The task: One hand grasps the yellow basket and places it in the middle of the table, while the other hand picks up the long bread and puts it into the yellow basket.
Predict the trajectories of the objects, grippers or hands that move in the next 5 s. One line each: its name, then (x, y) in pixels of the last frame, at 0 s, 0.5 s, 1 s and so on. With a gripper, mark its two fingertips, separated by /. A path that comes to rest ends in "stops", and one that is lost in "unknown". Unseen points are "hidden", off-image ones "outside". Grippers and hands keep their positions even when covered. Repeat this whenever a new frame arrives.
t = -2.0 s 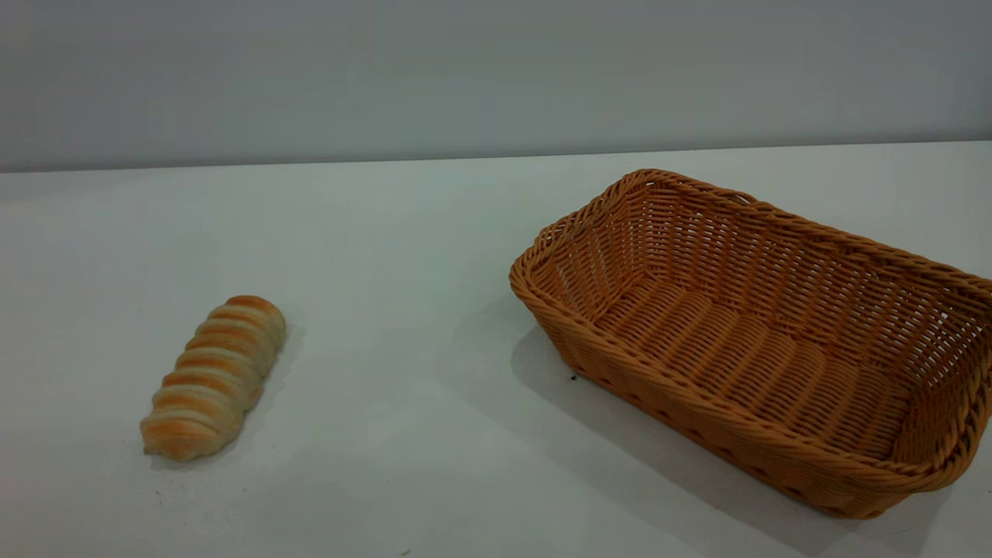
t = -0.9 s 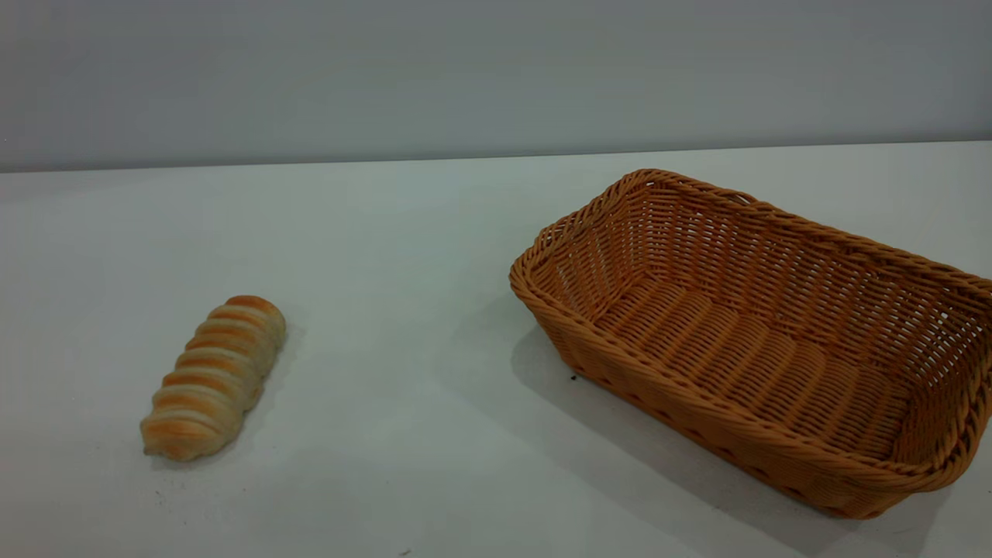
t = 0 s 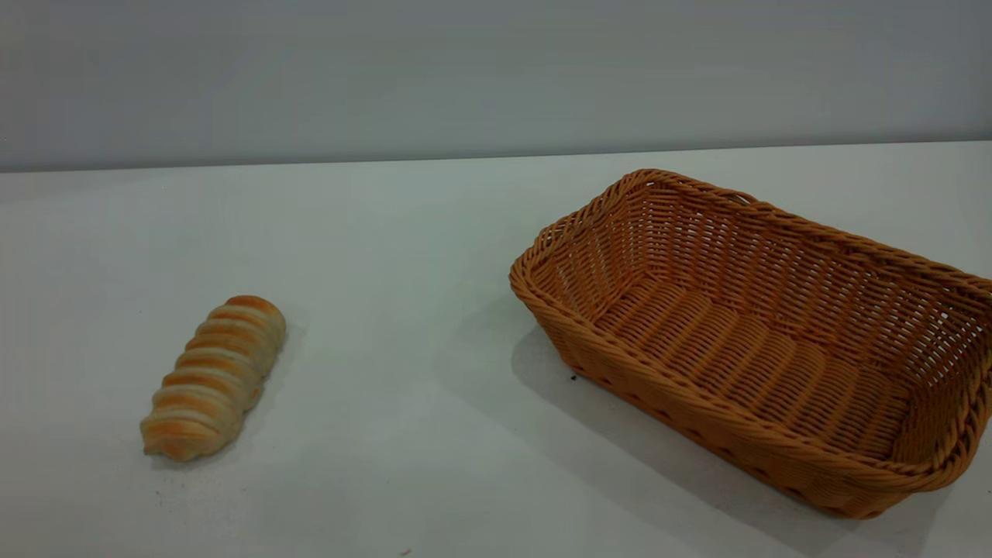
woven wicker basket: (758, 343) (758, 343) (758, 343) (758, 343) (758, 343) (758, 343) (739, 351) (643, 361) (561, 369) (527, 359) (521, 353)
robot's right gripper: outside outside outside outside (961, 332)/outside (931, 387)/outside (941, 408)/(960, 412) (837, 349)/(844, 349) (743, 367)/(749, 368) (707, 347)/(715, 349) (688, 346)/(726, 349)

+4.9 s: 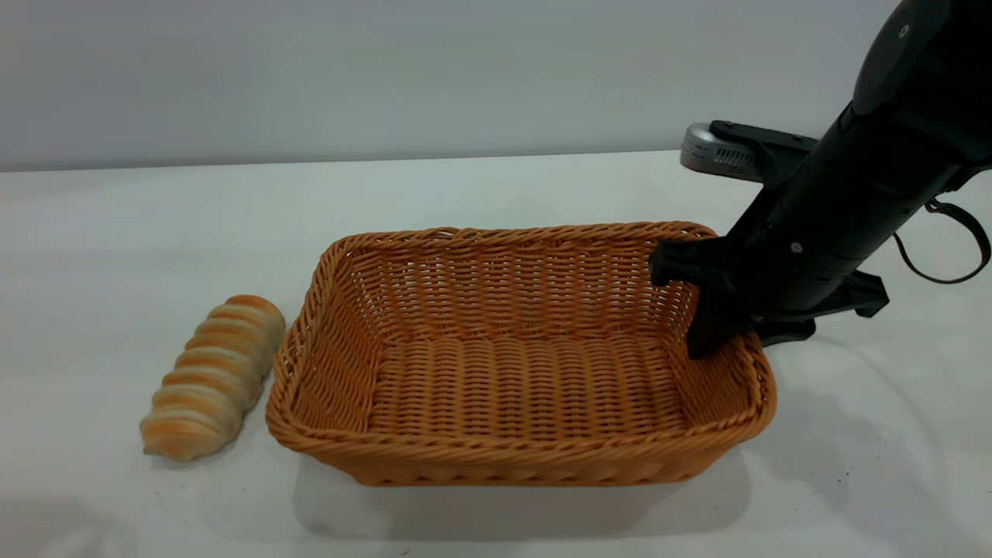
long striped bread: (214, 377) (214, 377) (214, 377) (214, 377) (215, 377) (213, 367) (187, 177) (357, 135) (457, 237) (498, 338) (496, 350)
robot's left gripper: outside outside outside/(77, 314) (85, 354)/(159, 347) (142, 401)/(207, 395) (182, 389)/(191, 388) (154, 193)/(163, 193) (336, 149)/(345, 150) (426, 265)/(435, 266) (460, 276)/(515, 291) (269, 91)/(342, 122)
robot's right gripper: (697, 346)/(717, 348) (665, 323)/(742, 312) (705, 174)/(767, 156) (785, 89)/(846, 72) (846, 5)/outside (848, 9)/outside (859, 30)/(915, 17) (891, 7)/(942, 0) outside outside outside

